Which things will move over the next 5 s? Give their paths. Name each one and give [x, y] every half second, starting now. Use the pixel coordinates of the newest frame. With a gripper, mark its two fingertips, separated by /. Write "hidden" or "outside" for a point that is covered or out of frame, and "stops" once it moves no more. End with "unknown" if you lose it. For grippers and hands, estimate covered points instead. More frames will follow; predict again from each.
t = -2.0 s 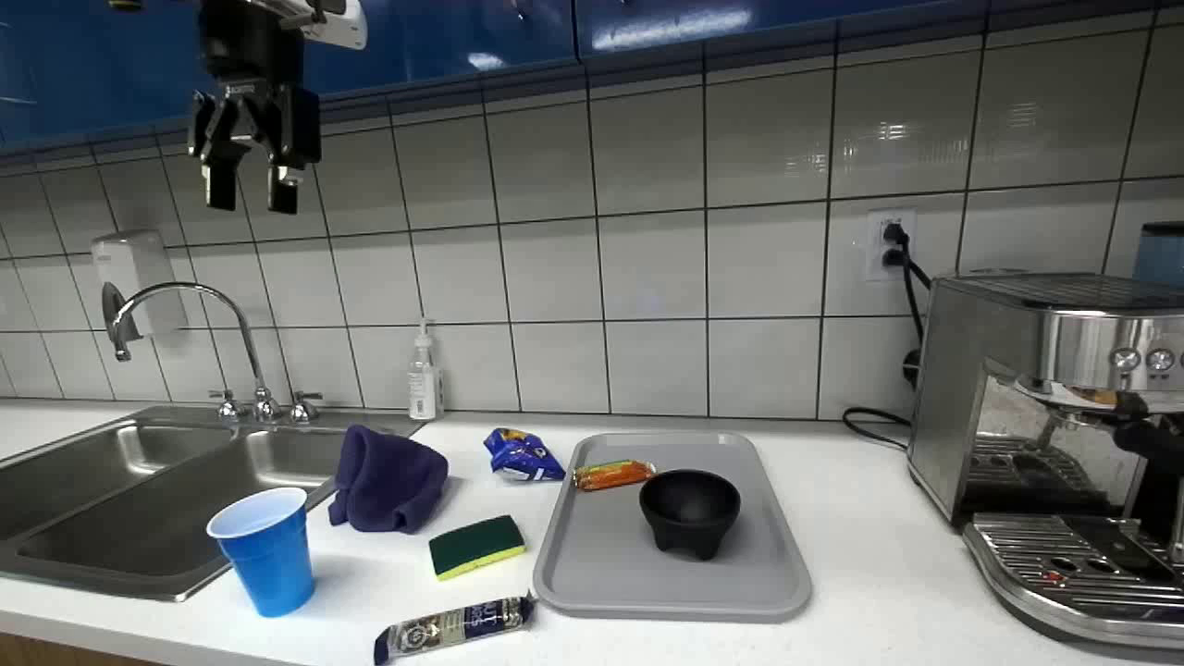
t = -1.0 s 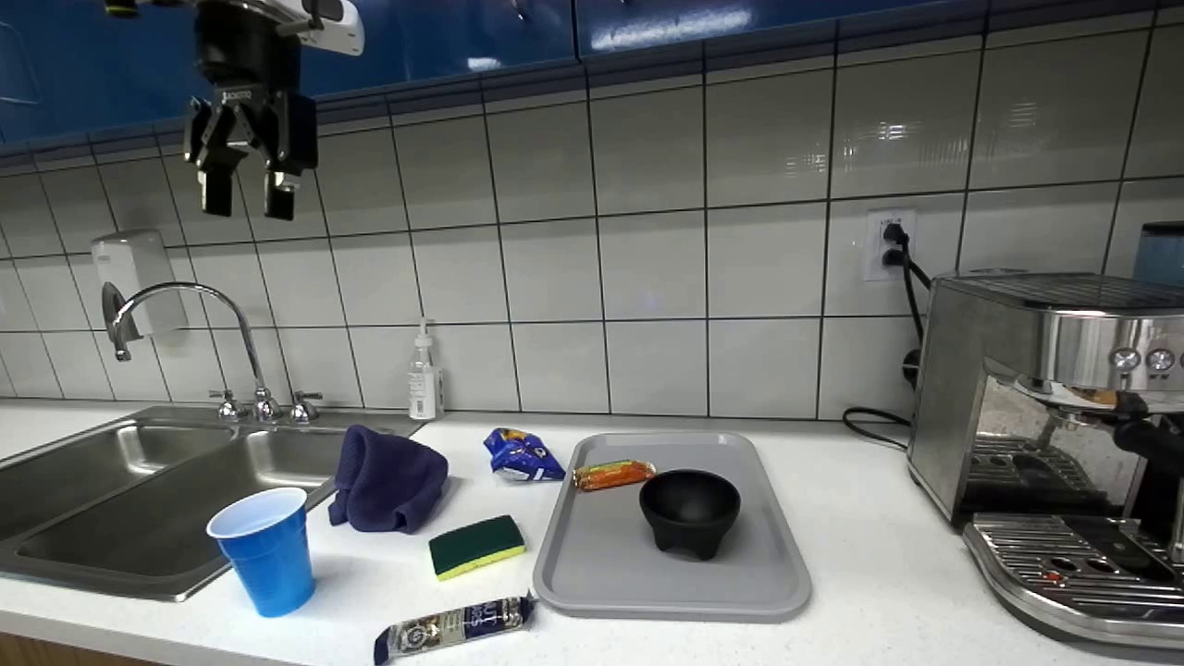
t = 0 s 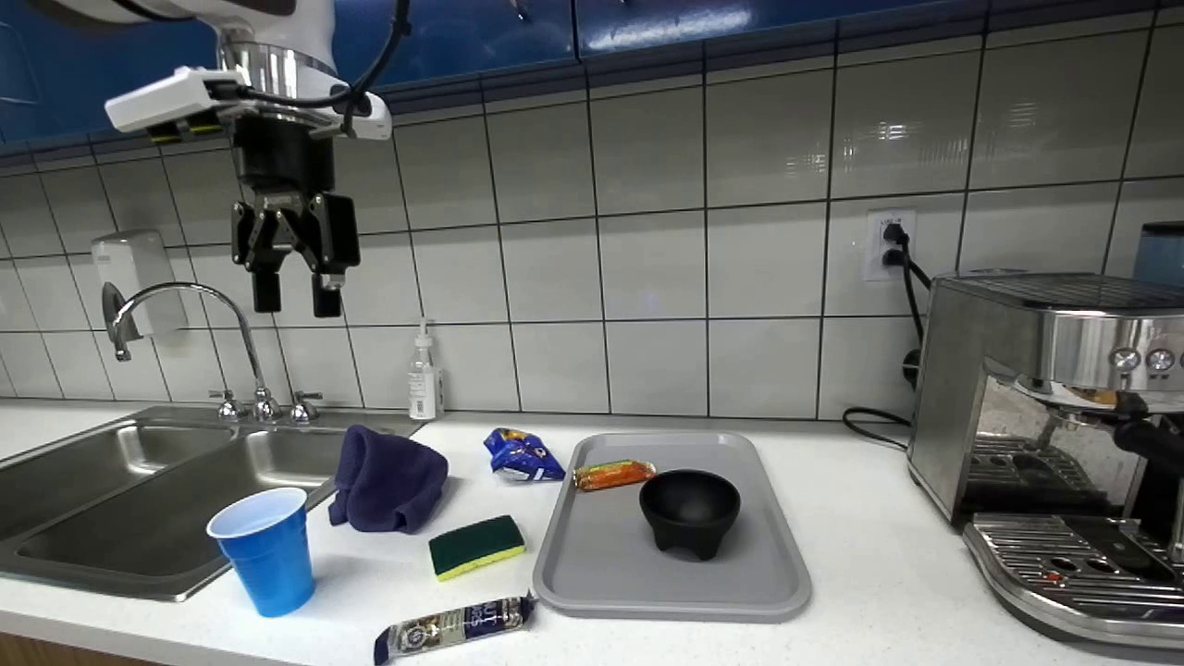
gripper: [333, 316]/[273, 313] [410, 355]/[350, 353] [502, 399]/[444, 393] [544, 425]/[487, 417] [543, 423]/[486, 415] [543, 423]/[486, 415] [560, 434]/[503, 424] [597, 465]/[542, 453] [629, 477]/[578, 463] [656, 486]/[607, 471] [685, 493]/[635, 478]

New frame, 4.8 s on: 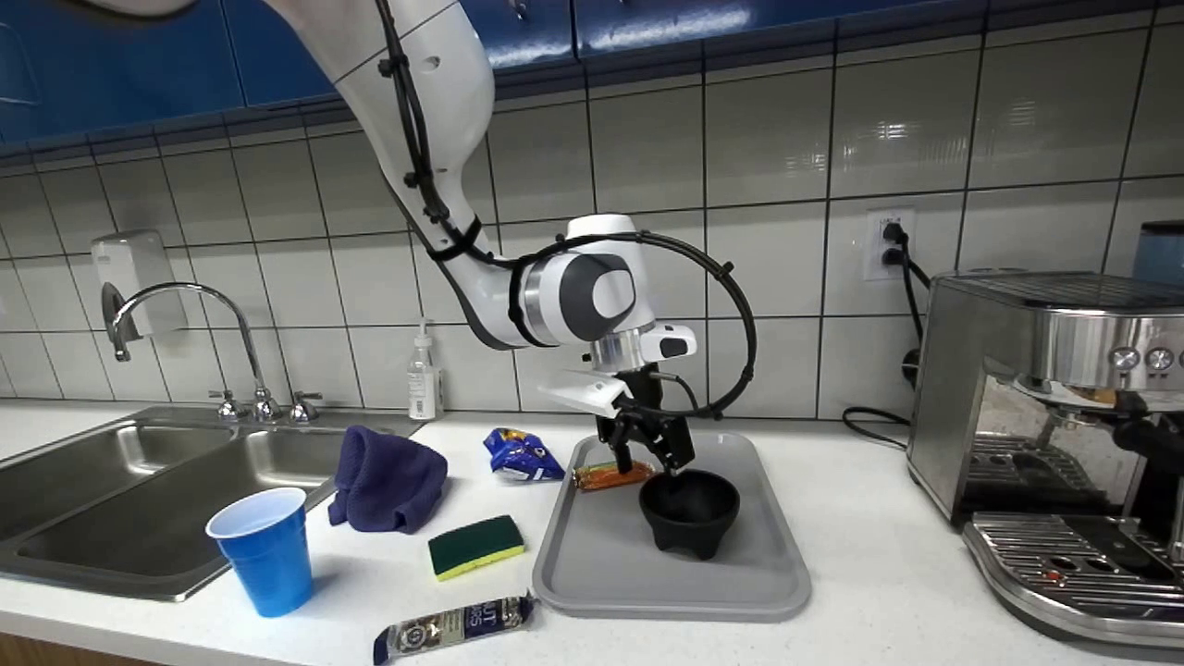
black bowl: [690, 511] [690, 511] [690, 511] [709, 511] [722, 503] [736, 497] [767, 508] [800, 533] [834, 568] [856, 595] [864, 609]
gripper: [676, 491]/[627, 476] [691, 493]/[641, 478] [690, 498]/[655, 487] [681, 496]/[675, 494] [685, 495]/[680, 494] [703, 478]/[698, 477] [728, 485]/[723, 484] [764, 505]/[758, 503] [792, 536]/[787, 534] [818, 566]/[812, 563] [820, 578]/[814, 575]

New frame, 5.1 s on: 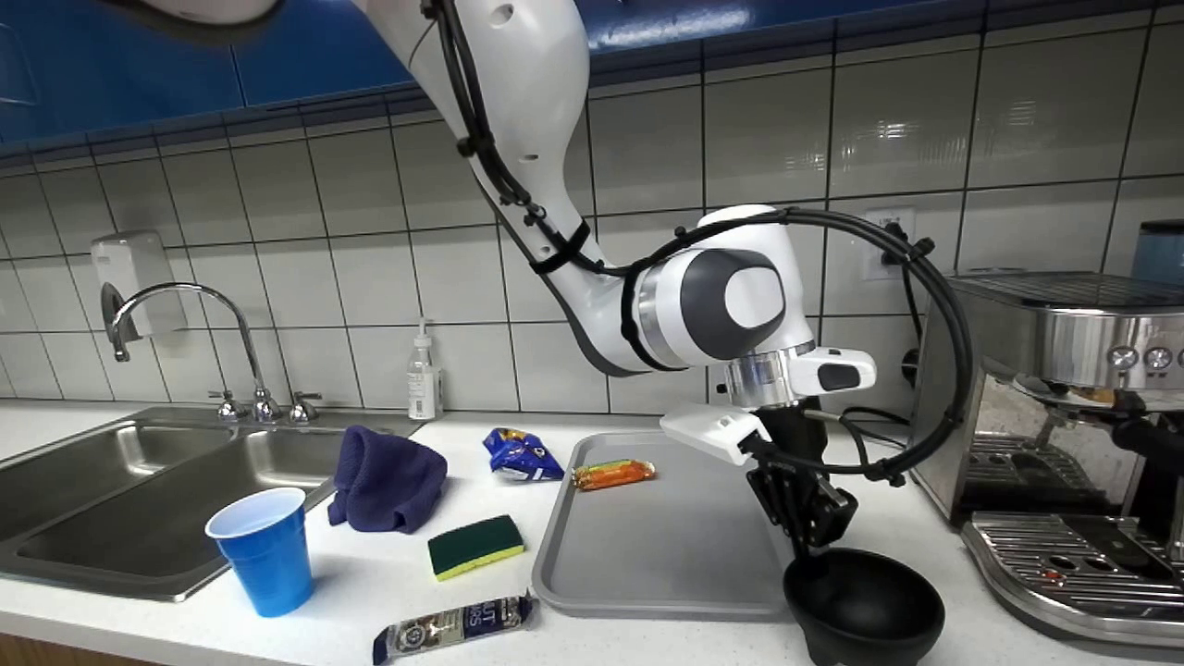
gripper: [821, 578]/[814, 574] [843, 570]/[799, 549] [838, 533]/[774, 507] [771, 491]/[716, 470] [771, 496]/[716, 475] [757, 499]/[709, 475] [706, 492]/[674, 466] [663, 490]/[641, 463] [640, 486]/[623, 459] [627, 479]/[611, 454] [624, 481]/[609, 457]

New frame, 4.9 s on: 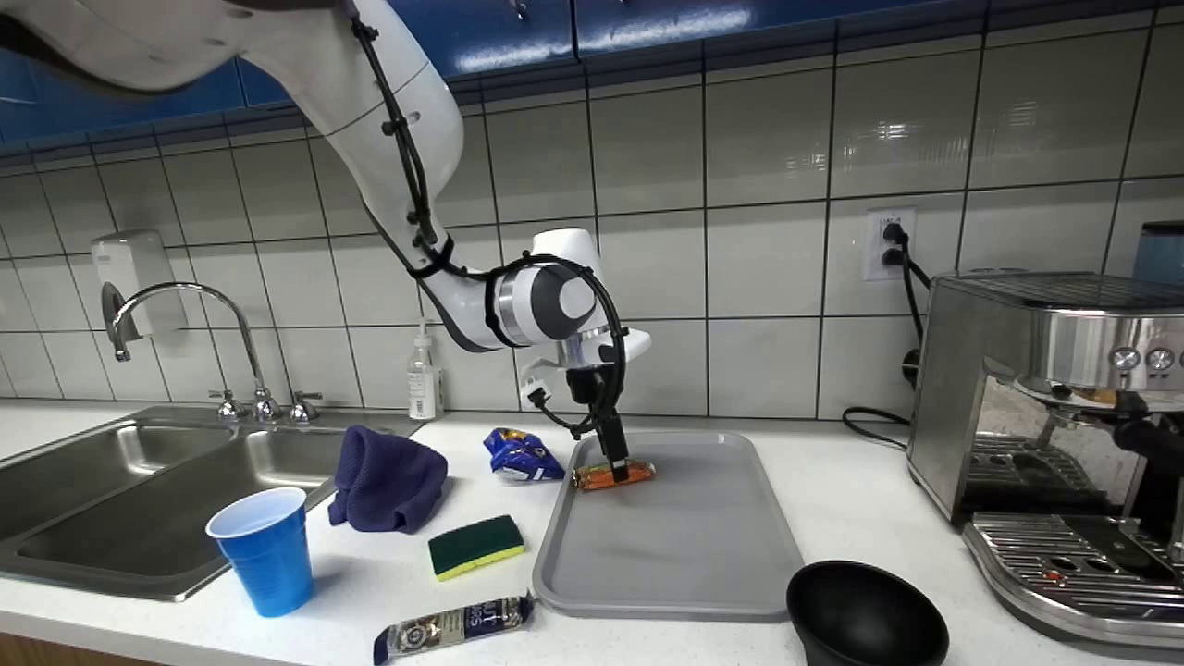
orange granola bar: [612, 475] [612, 475] [614, 475] [614, 475] [623, 477] [641, 470] [653, 480] [658, 496] [651, 525] [644, 570] [641, 604]
gripper: [624, 480]/[609, 456] [625, 482]/[610, 459] [626, 486]/[613, 466] [625, 481]/[618, 470] [633, 482]/[626, 471] [653, 473]/[646, 463] [669, 482]/[660, 471] [671, 502]/[663, 489] [665, 534]/[657, 517] [660, 581]/[653, 559] [656, 620]/[653, 594]

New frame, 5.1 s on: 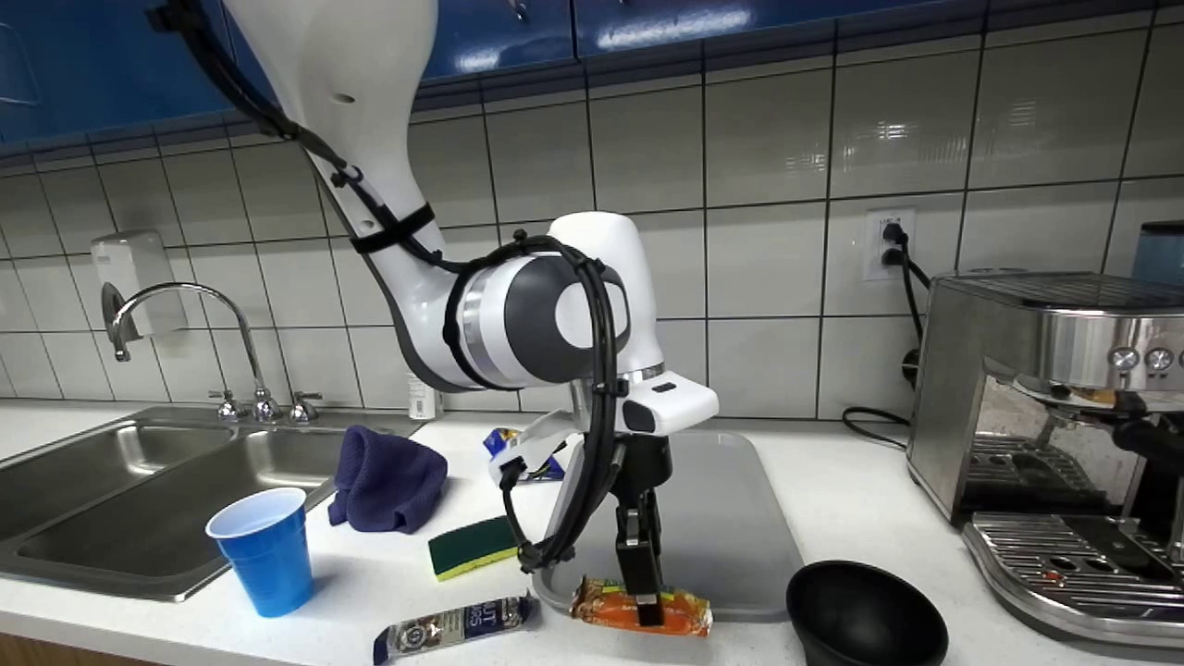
orange granola bar: [640, 609] [640, 617] [637, 628] [640, 638] stops
gripper: [656, 623]/[654, 597] [654, 631]/[655, 603] [649, 646]/[651, 617] [648, 651]/[649, 616] [647, 650]/[648, 590] [650, 639]/[649, 579] [615, 623]/[608, 565] [552, 627]/[542, 569] [505, 595]/[494, 544] stops

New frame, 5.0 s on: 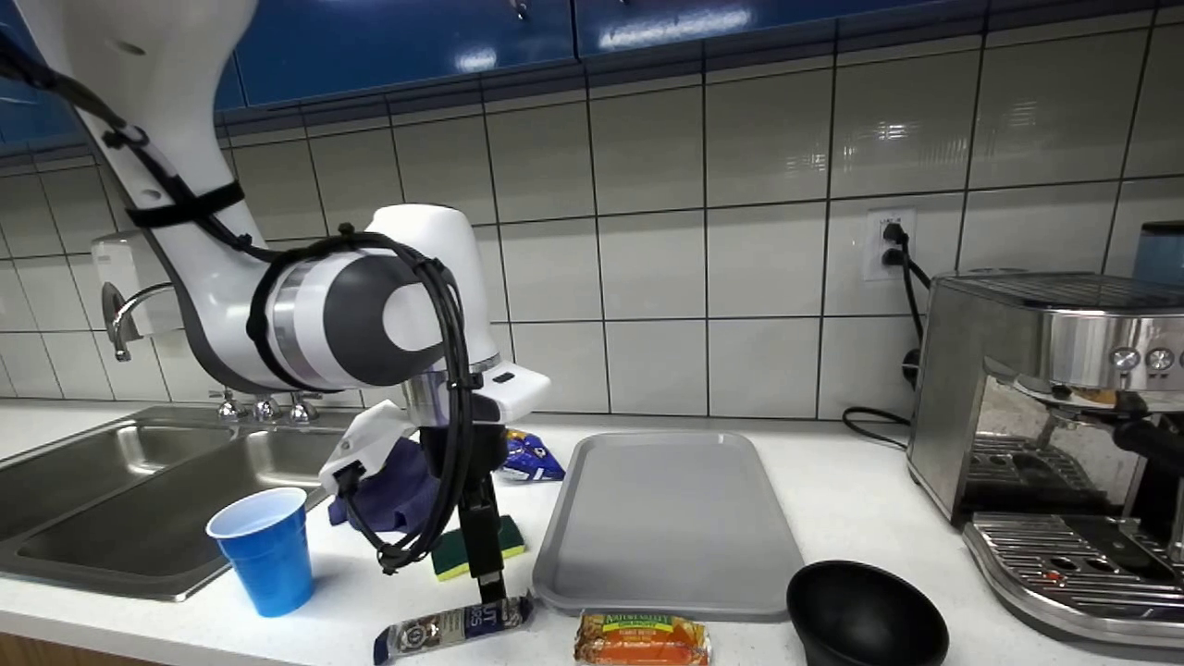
dark blue snack bar: [453, 627] [453, 627] [453, 627] [453, 627] [454, 627] [457, 625] [463, 615] [494, 594] [542, 566] [589, 538] [633, 544]
gripper: [497, 596]/[485, 546] [474, 618]/[461, 569] [466, 640]/[455, 588] [457, 648]/[449, 596] [456, 643]/[454, 621] [456, 640]/[455, 623] [463, 632]/[461, 615] [484, 601]/[482, 584] [528, 574]/[526, 557] [587, 550]/[584, 534] [635, 554]/[633, 539]

